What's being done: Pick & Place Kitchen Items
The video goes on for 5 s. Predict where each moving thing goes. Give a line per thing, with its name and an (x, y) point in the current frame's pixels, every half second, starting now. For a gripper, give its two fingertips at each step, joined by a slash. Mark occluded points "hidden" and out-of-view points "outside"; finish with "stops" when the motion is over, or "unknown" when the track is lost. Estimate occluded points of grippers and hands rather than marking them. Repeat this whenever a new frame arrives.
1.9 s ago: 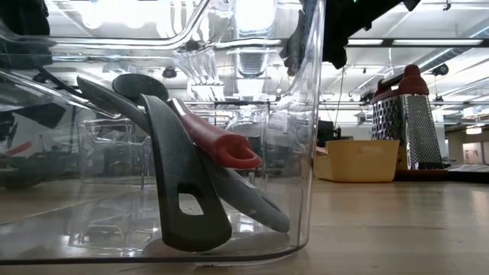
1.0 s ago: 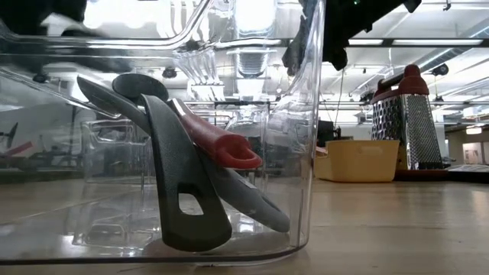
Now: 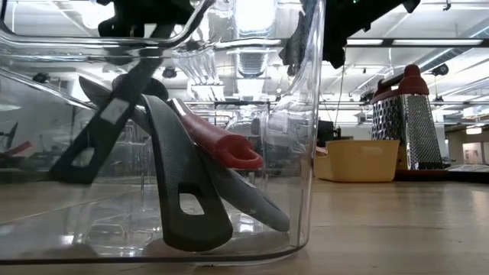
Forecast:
black ladle with white label: (126, 95) (107, 113) (103, 113) (129, 91) (147, 70) (141, 61) stops
black serving spoon: (178, 163) (179, 163) (182, 162) (189, 163) (195, 164) stops
utensil with red looped handle: (211, 136) (211, 136) (212, 136) (218, 138) (222, 140) stops
robot's left gripper: (189, 8)/(191, 1) (195, 31)/(197, 20) (163, 48)/(166, 14) outside outside outside outside outside outside outside outside

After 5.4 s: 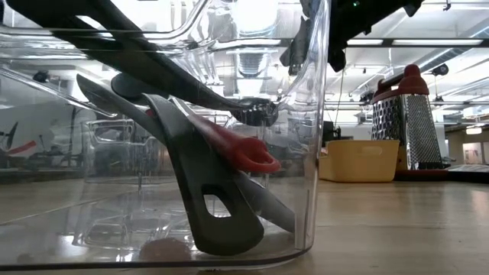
green-handled utensil: hidden (126, 17) (122, 55) (137, 116) (149, 167) (147, 177) stops
robot's left gripper: outside (133, 11)/(135, 10) (158, 67)/(160, 67) (162, 104)/(165, 103) (154, 118)/(159, 116) (123, 82)/(128, 72) (40, 84)/(40, 68) outside outside outside outside
robot's right gripper: (282, 62)/(283, 64) (280, 58)/(282, 62) (279, 57)/(282, 61) (279, 58)/(281, 60) (280, 58)/(281, 60) (280, 59)/(282, 63) (280, 60)/(282, 62) (281, 61)/(282, 62) (282, 65)/(284, 68) (283, 68)/(286, 72) (285, 72)/(286, 73)

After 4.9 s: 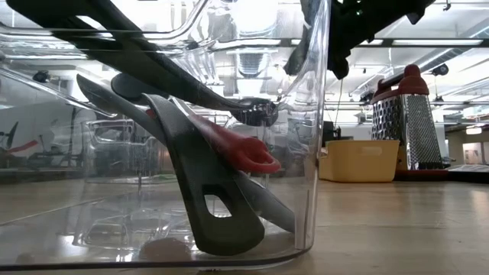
yellow-handled metal spoon: hidden (5, 15) (27, 67) (79, 71) (116, 81) (136, 108) (147, 147) (145, 173) (145, 178) stops
robot's left gripper: outside outside outside (101, 24)/(102, 22) (144, 40)/(145, 39) (163, 90)/(165, 89) (164, 121)/(166, 121) (162, 115)/(170, 114) (167, 52)/(171, 41) (163, 29)/(159, 12) (163, 23)/(157, 3)
robot's right gripper: (285, 71)/(286, 73) (285, 72)/(287, 74) (284, 70)/(286, 74) (284, 70)/(285, 72) (282, 67)/(283, 69) (280, 63)/(282, 66) (280, 64)/(283, 68) (286, 75)/(287, 76) (298, 65)/(298, 72) (347, 86)/(345, 99) (407, 104)/(402, 116)

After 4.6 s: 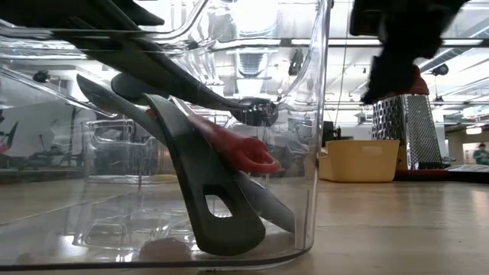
robot's left gripper: (164, 32)/(160, 14) (163, 22)/(156, 2) (162, 20)/outside (161, 20)/outside (161, 18)/outside stops
robot's right gripper: (365, 90)/(362, 104) (417, 109)/(411, 119) (481, 121)/(470, 132) outside outside outside outside outside outside outside (419, 139)/(419, 140)

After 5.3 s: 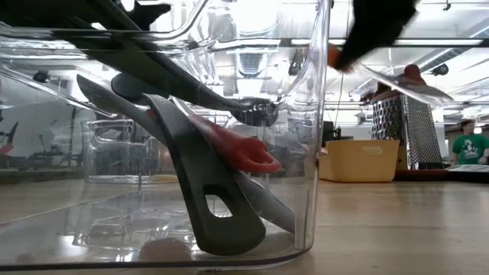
orange-handled metal utensil: (376, 75) (298, 30) (280, 21) (276, 20) (261, 23) (230, 32) (199, 42) (176, 91) (160, 139) (153, 168) (151, 174)
robot's left gripper: (165, 0)/outside outside outside outside outside outside (199, 23)/(200, 22) (174, 73)/(175, 73) (167, 113)/(168, 113) (169, 124)/(172, 122) (183, 72)/(186, 62)
robot's right gripper: (340, 73)/(340, 74) (269, 14)/(270, 15) (254, 4)/(255, 6) (253, 4)/(254, 5) (251, 0)/(253, 1) (251, 1)/(255, 4) (264, 24)/(273, 30) (272, 34)/(282, 41) (290, 61)/(297, 66) (342, 107)/(344, 117) (469, 156)/(467, 169)

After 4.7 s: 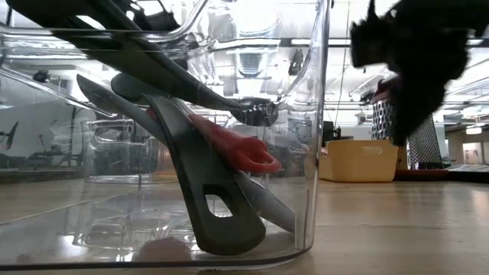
pink-handled metal utensil: hidden hidden hidden hidden hidden (446, 87) hidden (283, 31) (277, 28) (274, 32) hidden
robot's left gripper: (171, 113)/(176, 110) (188, 40)/(187, 26) (189, 12)/outside (189, 12)/outside (189, 8)/outside outside outside outside (279, 8)/outside (280, 7)/(280, 6) (260, 4)/(260, 3)
robot's right gripper: (392, 131)/(391, 143) outside outside outside outside (391, 49)/(391, 50) outside outside outside outside outside

